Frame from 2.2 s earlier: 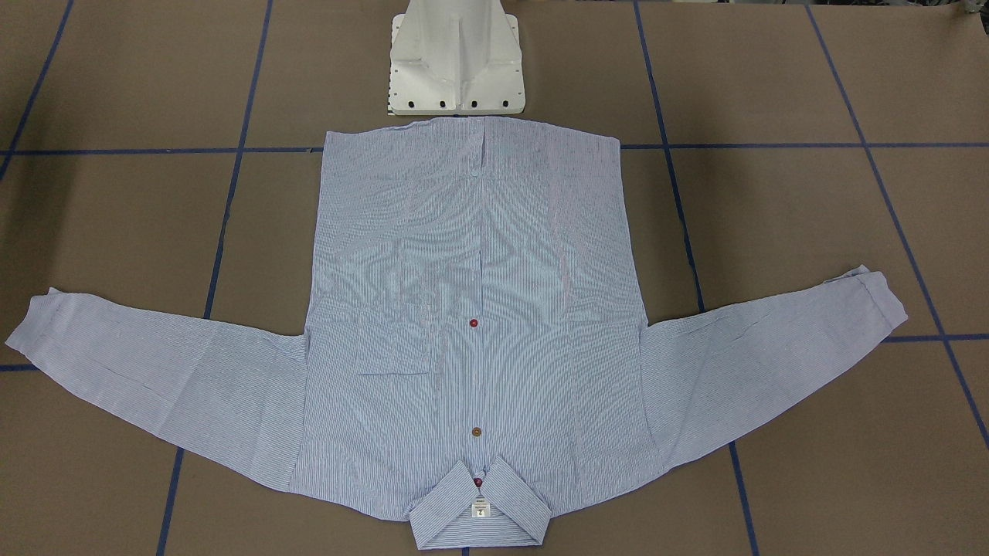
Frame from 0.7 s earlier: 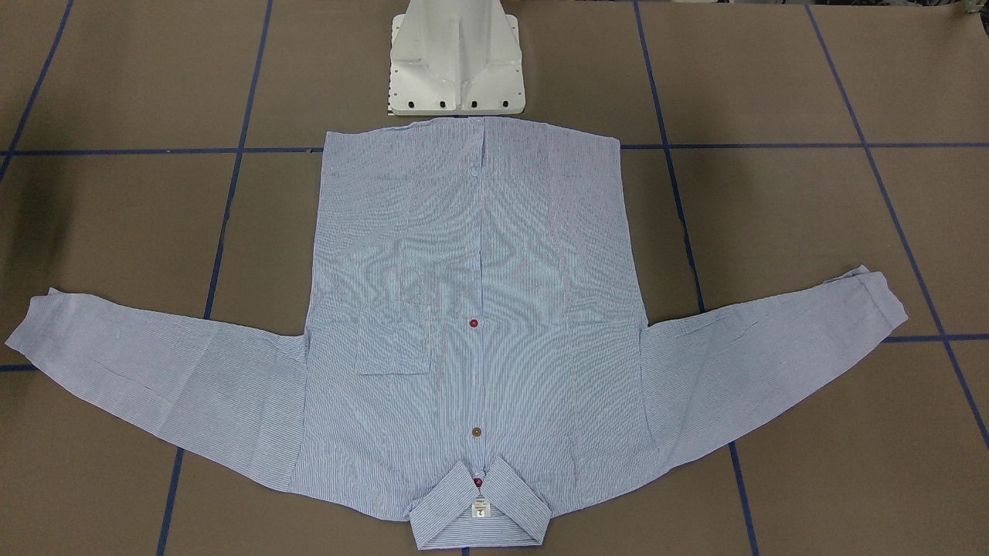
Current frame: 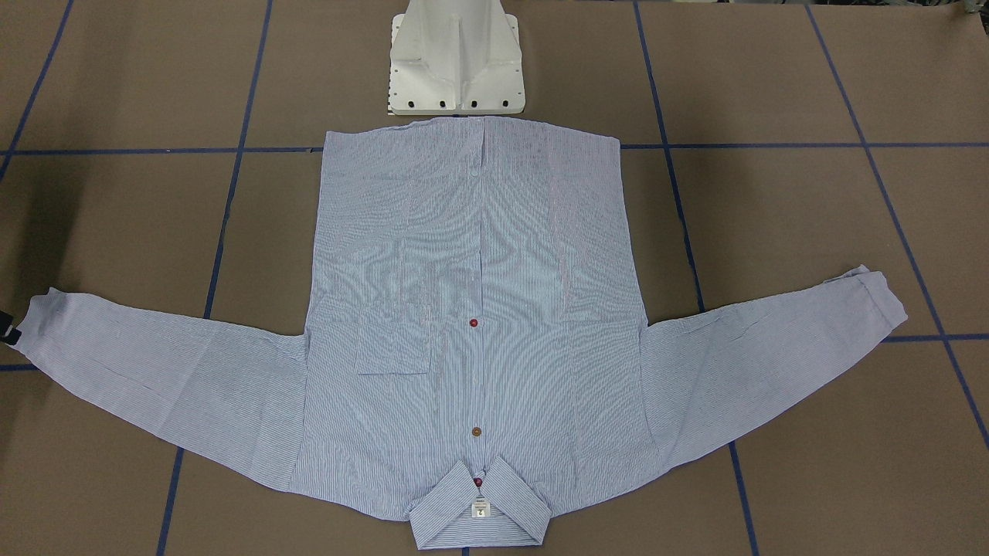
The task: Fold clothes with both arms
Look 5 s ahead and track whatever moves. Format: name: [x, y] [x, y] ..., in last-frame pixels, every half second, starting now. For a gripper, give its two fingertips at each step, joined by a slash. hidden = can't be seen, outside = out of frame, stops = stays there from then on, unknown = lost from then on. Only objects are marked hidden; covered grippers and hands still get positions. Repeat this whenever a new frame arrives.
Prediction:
light blue striped shirt: [471, 334] [471, 334] [471, 334] [471, 334] [471, 334] [471, 334] [471, 334] [466, 334] [475, 334] [487, 335] [498, 335]
robot's right gripper: [16, 339]/outside [28, 337]/outside [46, 335]/[3, 330] [44, 337]/[6, 333] [41, 342]/[3, 338] [39, 347]/[4, 342] [37, 346]/[4, 342] [24, 346]/[21, 345] [30, 348]/[28, 348] [131, 361]/[129, 360] [286, 369]/[284, 368]

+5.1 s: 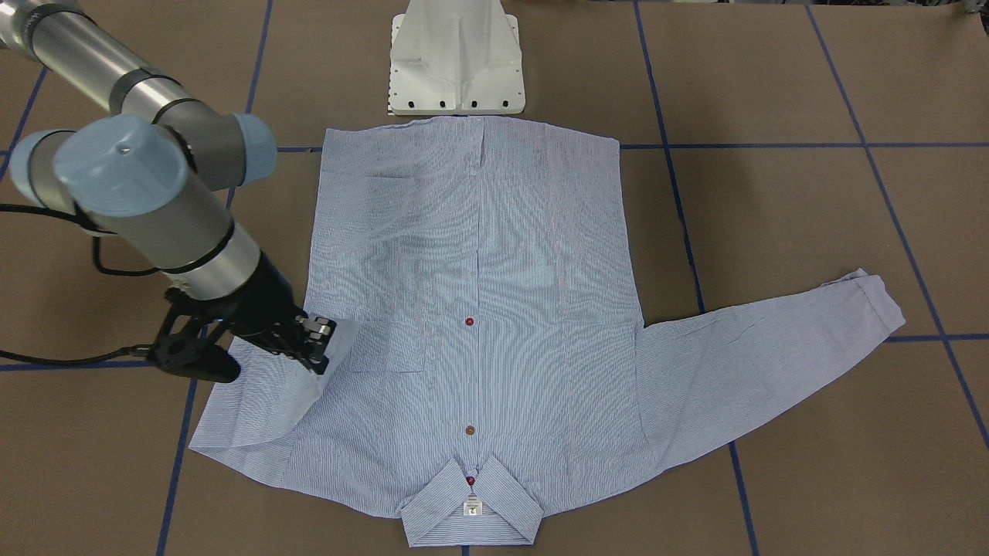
robot's left gripper: outside outside outside outside outside outside outside/[965, 295] [958, 330]/[903, 315] [948, 332]/[894, 319] [927, 328]/[885, 319] [917, 324]/[882, 318]
robot's right gripper: [318, 369]/[315, 368] [453, 360]/[450, 359] [527, 347]/[525, 347] [554, 350]/[552, 350] [578, 349]/[543, 347] [594, 343]/[530, 337] [563, 340]/[501, 334] [543, 346]/[482, 338] [535, 344]/[475, 337] stops

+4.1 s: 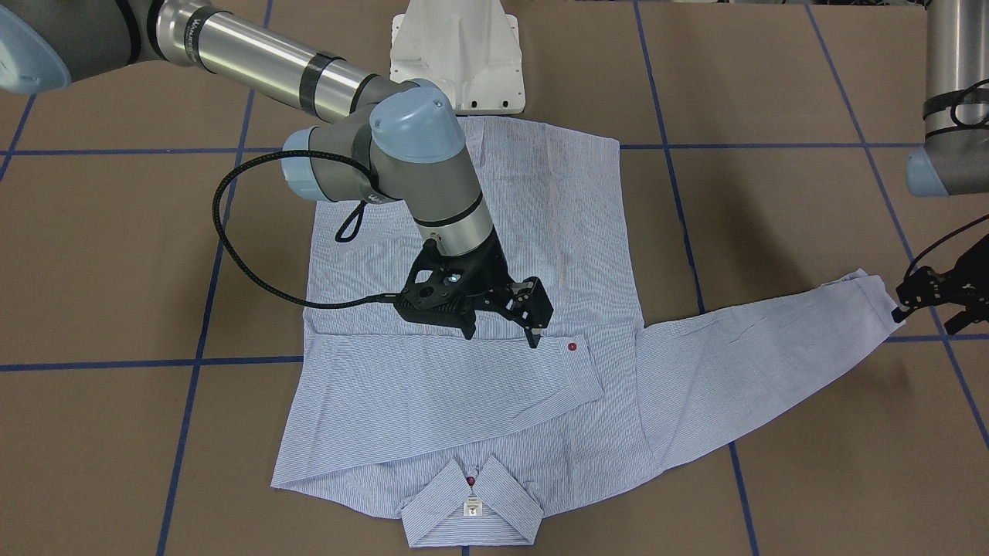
light blue striped shirt: [518, 330] [518, 330] [518, 330] [518, 330] [518, 330] [517, 330] [515, 329] [503, 327] [490, 325] [477, 323] [475, 322]
robot's left gripper: [945, 331]/[894, 319] [922, 327]/[883, 318] [917, 324]/[883, 318] [913, 323]/[883, 317] [907, 322]/[881, 317] [889, 317]/[889, 317] [864, 303]/[864, 303] [824, 297]/[824, 297] [706, 280]/[706, 280] [524, 287]/[524, 287] [425, 334]/[425, 334]
robot's right gripper: [534, 344]/[474, 337] [530, 344]/[471, 336] [535, 338]/[475, 331] [537, 335]/[478, 329] [540, 333]/[481, 326] [541, 330]/[482, 324] [526, 322]/[468, 318] [419, 305]/[365, 302] [310, 318]/[256, 316] [128, 331]/[69, 332] [51, 329]/outside

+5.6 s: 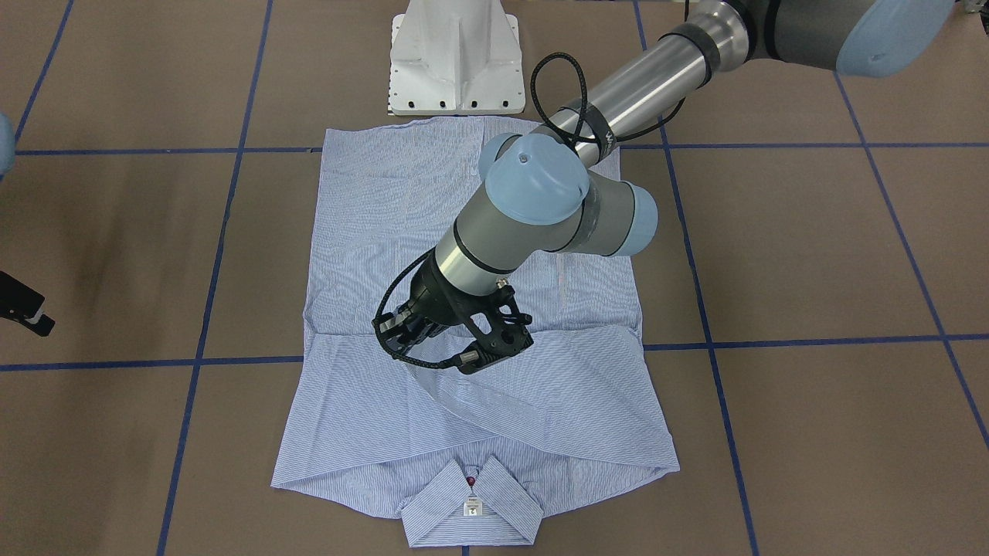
robot's left gripper: [394, 353]/[394, 353] [374, 354]/[361, 358] [388, 345]/[342, 358] [456, 299]/[416, 303] [567, 270]/[532, 263] [594, 270]/[559, 262] [598, 269]/[563, 261] [599, 268]/[563, 260] [603, 267]/[569, 259] [644, 230]/[614, 226] [643, 193]/[612, 194]
robot's right gripper: [48, 330]/outside [46, 333]/outside [76, 325]/[20, 323] [227, 269]/[183, 258] [311, 180]/[276, 167] [345, 131]/[315, 117] [347, 138]/[317, 124] [344, 140]/[323, 130] [334, 138]/[333, 138] stops

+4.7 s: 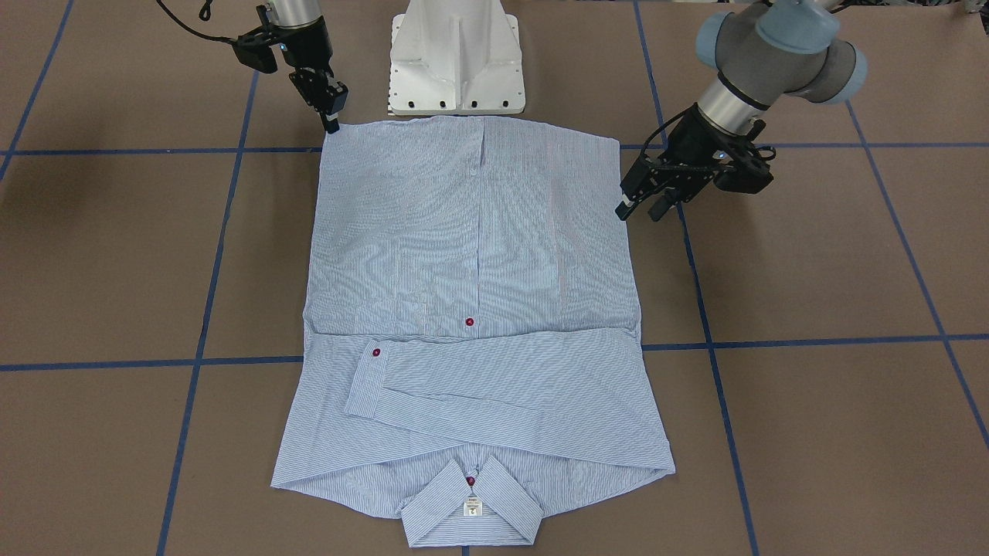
robot's left gripper: [649, 219]/[619, 217] [641, 179]/[611, 182] [632, 155]/[608, 158] [625, 143]/[604, 147] [622, 143]/[601, 147] [620, 145]/[601, 148] [610, 145]/[609, 145] [603, 119]/[602, 119] [607, 107]/[606, 107] [614, 123]/[613, 123] [621, 132]/[620, 132]
robot's right gripper: [334, 133]/[333, 133] [333, 133]/[333, 133] [334, 133]/[333, 133] [334, 133]/[333, 133] [333, 134]/[333, 133] [333, 134]/[332, 134] [333, 134]/[332, 133] [331, 127]/[331, 127] [311, 138]/[311, 138] [297, 146]/[297, 146] [289, 150]/[289, 149]

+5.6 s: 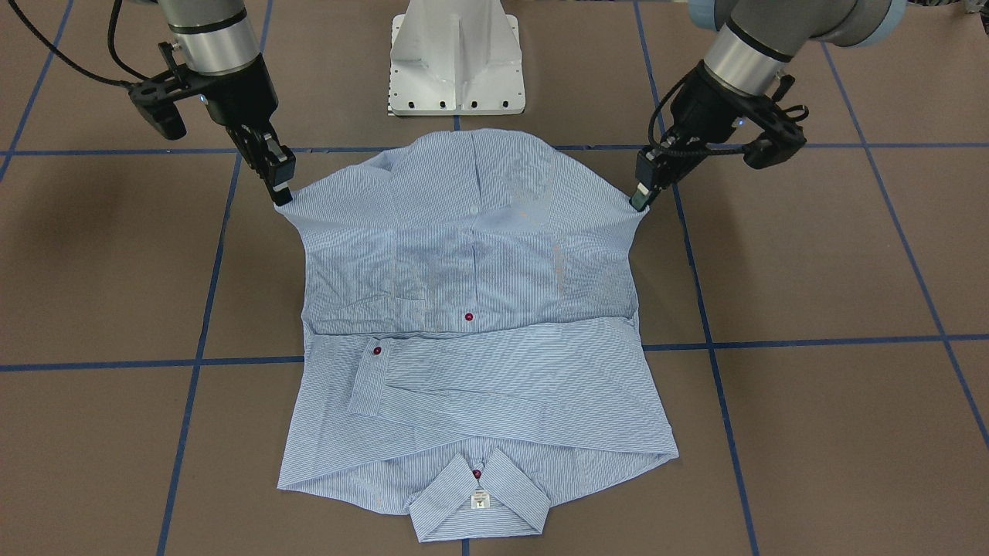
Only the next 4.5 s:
light blue striped shirt: [473, 337] [474, 380] [475, 390] [476, 395] stops
robot's left gripper: [638, 210]/[638, 211] [672, 291]/[671, 291] [676, 329]/[676, 329] [673, 363]/[672, 364] [679, 403]/[678, 404] [685, 448]/[683, 450] [706, 452]/[682, 465] [725, 414]/[701, 421] [756, 374]/[732, 377] [771, 359]/[747, 361]
robot's right gripper: [283, 206]/[283, 206] [249, 295]/[248, 294] [251, 361]/[250, 361] [269, 414]/[268, 413] [271, 428]/[270, 428] [286, 464]/[284, 463] [314, 482]/[282, 460] [362, 415]/[331, 395] [355, 351]/[353, 350] [330, 338]/[304, 325]

